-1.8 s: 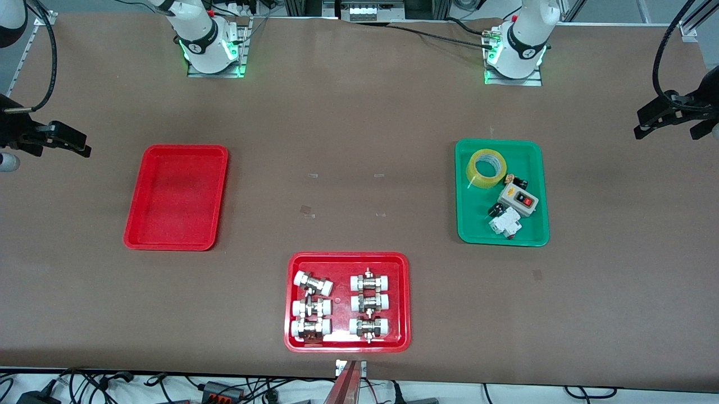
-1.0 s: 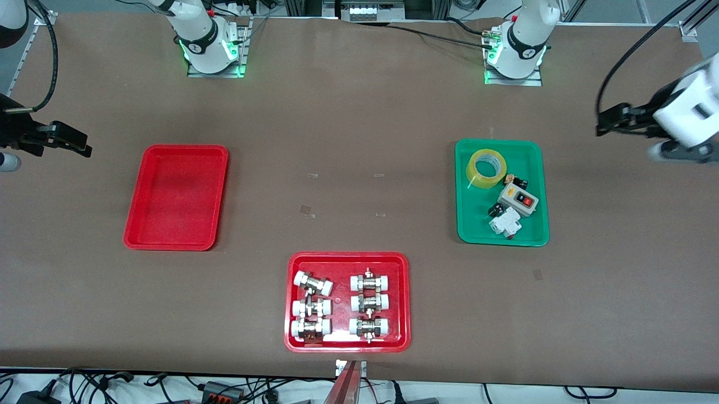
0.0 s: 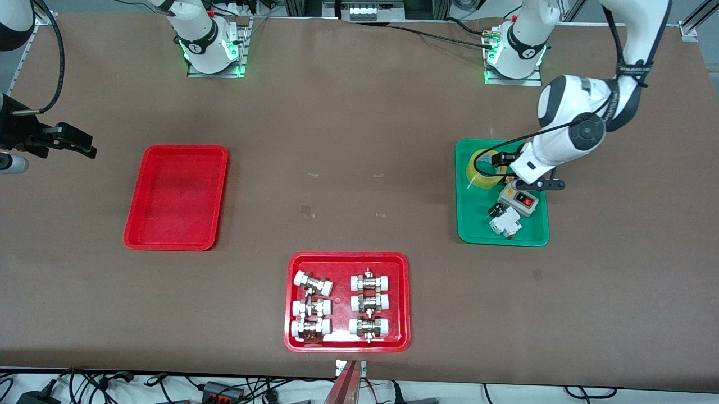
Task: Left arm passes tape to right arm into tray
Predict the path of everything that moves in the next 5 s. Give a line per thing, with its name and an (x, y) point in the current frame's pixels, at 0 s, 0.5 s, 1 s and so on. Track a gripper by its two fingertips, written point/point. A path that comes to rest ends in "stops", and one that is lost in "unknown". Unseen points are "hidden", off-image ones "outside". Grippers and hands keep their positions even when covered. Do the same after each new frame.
yellow tape roll: (486, 168) (486, 166) (485, 164) (461, 160) (399, 154) (343, 148) (314, 144) stops
robot's left gripper: (496, 165)/(526, 165) (487, 166)/(510, 165) (496, 165)/(502, 165) (488, 163)/(495, 163) (417, 153)/(424, 153) (350, 147)/(358, 146) (325, 143)/(333, 143) stops
robot's right gripper: (48, 154)/(92, 154) (48, 155)/(92, 155) (50, 158)/(94, 158) (52, 159)/(95, 159) (87, 168)/(125, 167) (145, 178)/(180, 172) (196, 172)/(222, 158) (243, 165)/(264, 144) (275, 163)/(296, 139) (288, 162)/(309, 139) (294, 162)/(314, 140)

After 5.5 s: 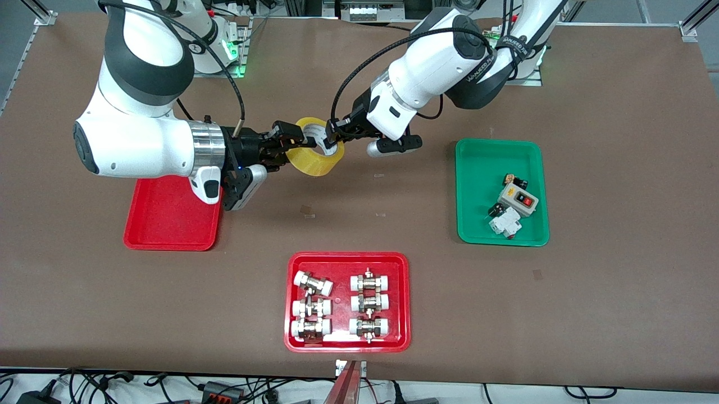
yellow tape roll: (315, 147) (294, 162) (274, 178) (253, 193) (220, 191) (185, 188) (179, 188) (182, 189) (181, 194) (178, 199) (178, 199)
robot's left gripper: (326, 145)/(333, 144) (321, 146)/(338, 144) (362, 152)/(393, 147) (473, 160)/(508, 154) (500, 167)/(539, 162) (557, 157)/(600, 158) (605, 134)/(652, 138) (621, 125)/(671, 127) (621, 123)/(670, 125) (629, 118)/(681, 120) (627, 119)/(679, 121)
robot's right gripper: (303, 156)/(314, 143) (302, 158)/(314, 145) (297, 163)/(308, 150) (245, 198)/(256, 190) (200, 204)/(208, 201) (171, 194)/(176, 193) (170, 189)/(172, 186) (174, 190)/(176, 186) (161, 199)/(166, 191) (146, 208)/(156, 198) (111, 225)/(132, 214)

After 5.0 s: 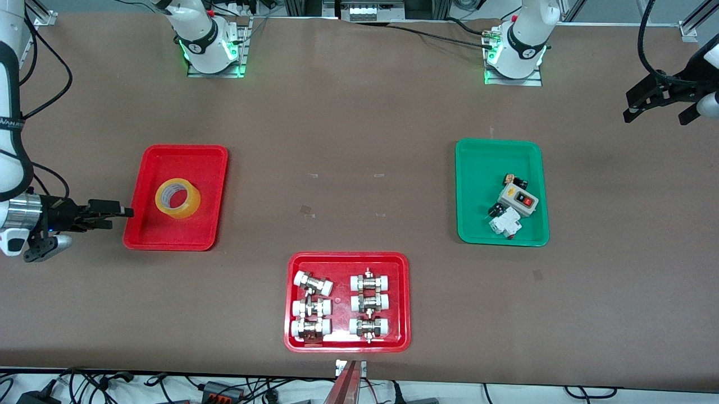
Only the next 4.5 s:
robot's right gripper: (113, 224)/(133, 213) (125, 226)/(155, 224) (93, 215)/(131, 217) (24, 201)/(70, 205) (26, 187)/(72, 191) (53, 171)/(95, 173) (48, 157)/(91, 158) stops

